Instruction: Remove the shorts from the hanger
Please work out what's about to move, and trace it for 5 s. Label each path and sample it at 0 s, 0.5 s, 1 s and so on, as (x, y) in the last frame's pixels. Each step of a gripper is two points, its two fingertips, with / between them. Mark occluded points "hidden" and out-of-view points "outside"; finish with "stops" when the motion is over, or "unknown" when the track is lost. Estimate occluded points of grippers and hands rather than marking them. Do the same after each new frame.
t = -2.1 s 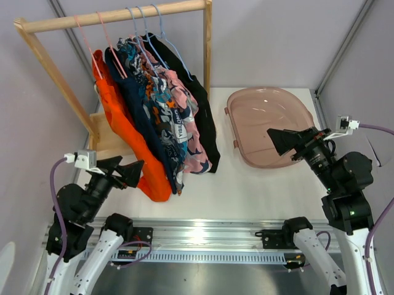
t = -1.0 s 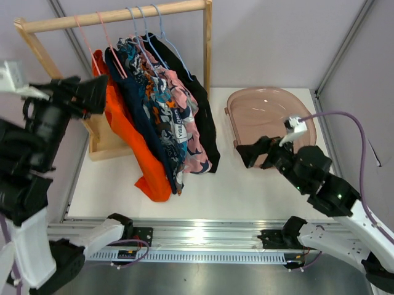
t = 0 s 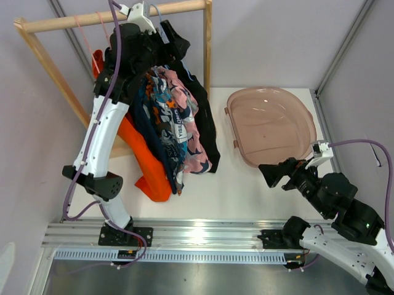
black shorts: (188, 103) (188, 103) (188, 97) (188, 95) (188, 99) (187, 107) (209, 129) (235, 109) (273, 91) (269, 114) (266, 124)
pink patterned shorts: (180, 112) (180, 112) (177, 113) (173, 116) (171, 118) (170, 119) (171, 120) (175, 116) stops
blue wire hanger: (167, 49) (169, 49) (179, 47) (179, 45) (177, 50) (173, 62) (173, 76) (177, 114) (170, 120) (172, 115) (170, 72)
robot's left gripper: (170, 48)/(188, 44) (178, 50)/(189, 47) (186, 51)/(186, 51) (189, 45)/(189, 45) (192, 50)/(192, 50) (181, 57)/(181, 57) (171, 53)/(171, 53) (183, 100)/(183, 100) (168, 112)/(168, 112) (171, 105)/(171, 105) (173, 58)/(173, 58)
robot's right gripper: (260, 164)/(279, 163) (263, 166)/(282, 164) (262, 167)/(282, 165) (225, 131)/(247, 126) (188, 137)/(209, 129) (192, 134)/(192, 134) (208, 176)/(208, 176) (252, 65)/(252, 65) (300, 24)/(300, 24) (272, 83)/(286, 88) (248, 131)/(269, 135)

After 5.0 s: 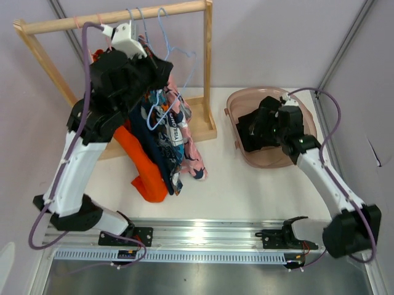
pink patterned shorts: (175, 116) (175, 114) (175, 113) (175, 113) (175, 113) (175, 113) (175, 113) (173, 110) (170, 109) (169, 104) (169, 110)
teal and orange patterned shorts: (158, 117) (158, 116) (158, 114) (158, 114) (158, 114) (158, 114) (158, 114) (155, 114) (151, 115) (148, 117) (146, 117)
navy shorts: (142, 119) (142, 119) (140, 118) (140, 118) (140, 118) (140, 118) (140, 118) (140, 118) (137, 118) (130, 118) (129, 118)
blue wire hanger: (170, 74) (171, 52) (182, 49) (183, 46) (186, 49) (181, 46) (183, 48) stops
robot's left gripper: (171, 64)/(171, 64) (178, 44)/(178, 44) (176, 54)/(193, 50) (151, 48)/(171, 43) (159, 58)/(177, 53) (155, 61)/(173, 55) (160, 60)/(175, 55) (161, 53)/(161, 53) (162, 49)/(162, 49) (159, 55)/(159, 55) (154, 67)/(154, 67)
robot's right gripper: (251, 128)/(271, 133) (233, 159)/(253, 160) (229, 163)/(249, 163) (223, 171)/(244, 170) (229, 173)/(250, 172) (231, 173)/(253, 173) (232, 176)/(254, 175) (231, 176)/(252, 175) (222, 166)/(244, 163) (166, 146)/(189, 135) (150, 142)/(169, 134)

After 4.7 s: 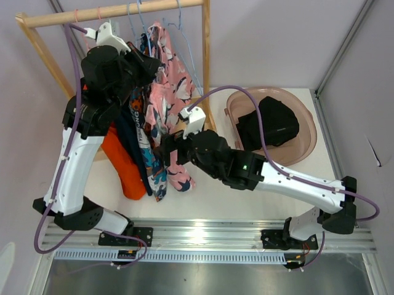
pink patterned shorts: (170, 106) (168, 114) (167, 122) (167, 120) (183, 125) (238, 97) (267, 110) (271, 131) stops
blue wire hanger: (150, 50) (146, 61) (143, 72) (140, 82) (124, 116) (125, 130) (133, 127) (141, 105) (148, 67) (157, 49) (167, 49)
robot's left gripper: (158, 61)/(158, 61) (150, 68)/(150, 68) (147, 76)/(147, 76) (148, 80)/(148, 80) (122, 119)/(122, 119) (130, 130)/(130, 130) (134, 128)/(134, 128) (147, 107)/(147, 107) (154, 57)/(154, 57) (163, 50)/(163, 50) (159, 55)/(173, 51)
robot's right gripper: (155, 149)/(179, 138) (154, 143)/(154, 143) (159, 204)/(159, 204) (165, 163)/(165, 163) (187, 91)/(187, 91) (273, 28)/(273, 28) (281, 49)/(281, 49) (265, 132)/(265, 132) (244, 143)/(262, 151) (242, 151)/(260, 156) (236, 156)/(256, 160)

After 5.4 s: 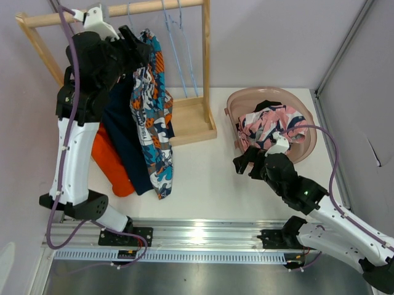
teal and orange patterned shorts: (152, 114) (153, 114) (154, 114) (148, 112) (143, 114) (145, 125) (153, 146) (160, 136) (235, 93) (267, 109) (263, 126)
blue wire hanger: (174, 49) (168, 50) (167, 50) (166, 50) (168, 50) (169, 50) (169, 50) (167, 49) (170, 43) (167, 50) (168, 50)
blue wire hanger: (137, 53) (137, 53) (137, 52) (129, 48) (121, 51) (117, 65) (117, 92) (120, 135) (118, 152) (121, 151) (121, 141)
robot's left gripper: (134, 51)/(150, 47) (136, 64)/(149, 61) (143, 62)/(143, 62) (133, 48)/(133, 48) (130, 63)/(130, 63) (122, 77)/(122, 77) (124, 90)/(124, 90) (123, 135)/(123, 135) (119, 157)/(119, 157) (123, 156)/(123, 156) (127, 145)/(127, 145)
robot's right gripper: (235, 160)/(255, 163) (238, 161)/(258, 164) (239, 163)/(259, 166) (209, 150)/(231, 145) (119, 164)/(144, 145) (132, 160)/(132, 160) (150, 217)/(150, 217) (169, 111)/(169, 111) (283, 11)/(283, 11) (303, 31)/(303, 31) (264, 140)/(264, 140)

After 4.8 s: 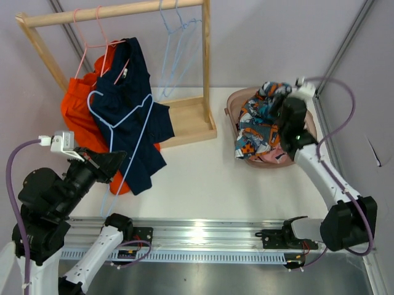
blue wire hanger: (182, 49) (180, 49) (186, 49) (188, 49) (182, 49) (183, 48) (182, 49) (185, 49) (187, 49) (188, 49) (190, 48)
blue wire hanger: (121, 147) (120, 132) (116, 86) (138, 62) (150, 54) (147, 54) (146, 53) (150, 54) (150, 52) (151, 52) (146, 54)
robot's left gripper: (125, 151)/(125, 151) (124, 136)/(124, 136) (123, 89)/(123, 89) (154, 50)/(154, 50) (150, 66)/(167, 61) (96, 54)/(115, 48) (99, 64)/(112, 58) (104, 63)/(112, 60) (101, 57)/(116, 51) (104, 56)/(115, 52) (110, 57)/(113, 56)
robot's right gripper: (277, 101)/(277, 101) (251, 145)/(257, 150) (253, 128)/(270, 139) (279, 154)/(296, 163) (276, 160)/(292, 167) (272, 161)/(289, 168) (275, 163)/(292, 170) (275, 165)/(292, 172) (270, 163)/(287, 169) stops

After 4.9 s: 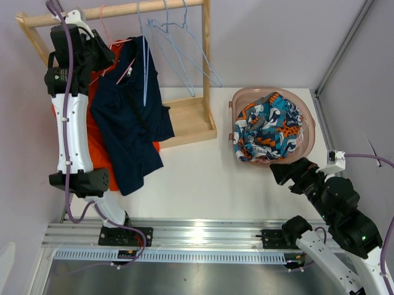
navy shorts: (129, 117) (135, 117) (137, 119) (137, 123) (137, 129) (139, 135) (142, 136) (150, 156) (166, 145) (223, 106) (264, 114)
blue wire hanger: (145, 53) (148, 54) (149, 54) (151, 55) (151, 56) (149, 57) (149, 59) (149, 59) (150, 57) stops
pink wire hanger: (114, 52) (117, 53) (118, 58) (118, 63) (117, 72) (116, 78) (110, 82) (113, 104) (106, 134) (108, 142) (109, 143)
robot's left gripper: (109, 57)/(114, 55) (116, 56)/(116, 56) (115, 57)/(115, 57) (119, 64)/(119, 64) (117, 76)/(117, 76) (118, 83)/(118, 83) (113, 72)/(113, 72) (118, 90)/(118, 90) (105, 128)/(105, 128) (106, 132)/(106, 132) (107, 135)/(107, 135)
robot's right gripper: (272, 164)/(289, 170) (267, 162)/(284, 167) (183, 132)/(203, 119) (118, 170)/(140, 152) (110, 143)/(125, 135) (125, 172)/(126, 172) (136, 203)/(136, 203) (142, 162)/(142, 162) (165, 113)/(165, 113) (238, 60)/(238, 60) (301, 26)/(302, 26)

